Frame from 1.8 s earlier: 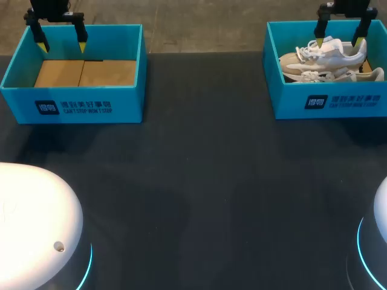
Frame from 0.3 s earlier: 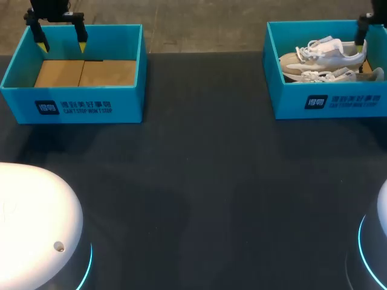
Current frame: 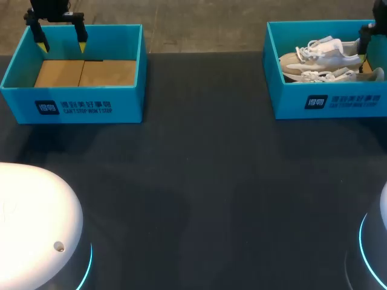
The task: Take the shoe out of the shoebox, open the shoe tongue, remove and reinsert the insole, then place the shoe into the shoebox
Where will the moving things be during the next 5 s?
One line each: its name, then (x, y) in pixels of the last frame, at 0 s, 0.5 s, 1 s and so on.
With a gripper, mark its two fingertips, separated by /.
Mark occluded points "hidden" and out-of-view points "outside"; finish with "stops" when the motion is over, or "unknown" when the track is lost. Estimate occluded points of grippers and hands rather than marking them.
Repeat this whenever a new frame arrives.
white sneaker: (332, 84) (332, 84) (332, 84) (332, 84) (332, 84) (332, 84) (331, 84) (333, 76) (336, 63) (337, 47) (334, 41)
robot's right gripper: (363, 61)/outside (365, 72)/outside (364, 72)/outside (361, 75)/outside (362, 78)/outside (361, 86)/outside (370, 89)/(382, 88) (376, 87)/(380, 87) (385, 64)/outside outside outside

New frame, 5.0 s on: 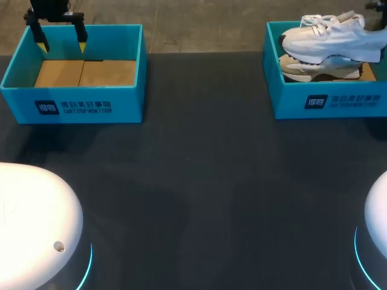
white sneaker: (334, 41) (334, 41) (334, 41) (331, 36) (313, 50) (286, 75) (255, 100) (236, 116) (231, 119) (221, 126) (205, 145)
robot's right gripper: outside outside outside outside (369, 43)/(373, 43) (344, 70)/(348, 69) (313, 99)/(318, 98) (296, 117)/(300, 117) (293, 116)/(298, 116) (290, 121)/(294, 121) (262, 144)/(266, 144)

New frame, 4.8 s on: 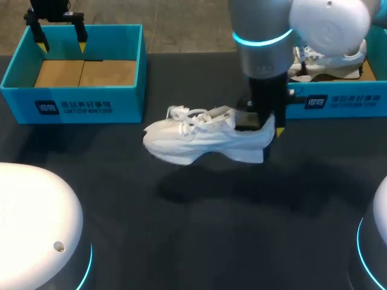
white sneaker: (208, 137) (200, 156) (193, 175) (190, 183) stops
robot's right gripper: (272, 134)/(276, 134) (256, 155)/(261, 155) (253, 174)/(257, 174) (248, 179)/(251, 179) (234, 177)/(254, 176) (217, 168)/(249, 156) (209, 171)/(232, 148) (216, 177)/(224, 147) (224, 177)/(221, 147) (233, 179)/(229, 149) (255, 179)/(250, 149)

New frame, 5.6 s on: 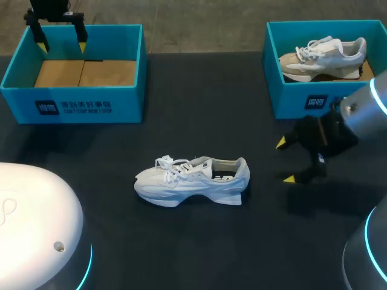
robot's right gripper: (286, 180)/(280, 151) (289, 186)/(282, 158) (286, 188)/(280, 159) (287, 187)/(280, 159) (281, 186)/(276, 158) (262, 188)/(259, 161) (244, 190)/(242, 163) (234, 195)/(233, 169) (231, 197)/(230, 173) stops

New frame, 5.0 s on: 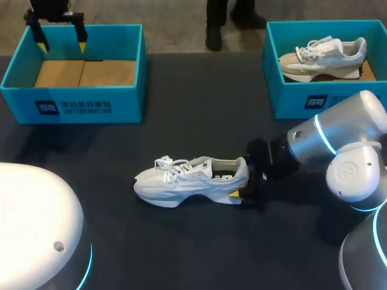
robot's left gripper: (50, 50)/(81, 50) (63, 56)/(96, 54) (86, 78)/(119, 75) (113, 105)/(147, 103) (142, 124)/(176, 124) (168, 141)/(201, 143) (180, 155)/(213, 158) (181, 162)/(213, 167) (178, 166)/(210, 172) (169, 164)/(201, 168) (177, 163)/(193, 164)

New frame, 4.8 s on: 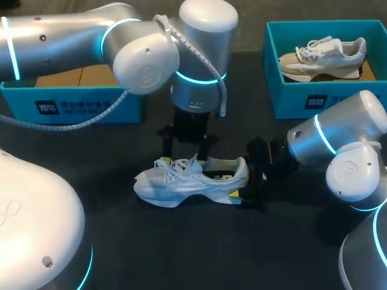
robot's left gripper: (170, 163)/(196, 165) (183, 162)/(185, 162) (167, 162)/(168, 162) (152, 164)/(153, 164) (147, 169)/(148, 169) (138, 175)/(155, 173) (143, 156)/(176, 156) (162, 130)/(189, 142) (177, 128)/(183, 132) (181, 129)/(182, 129) (188, 132)/(188, 132)

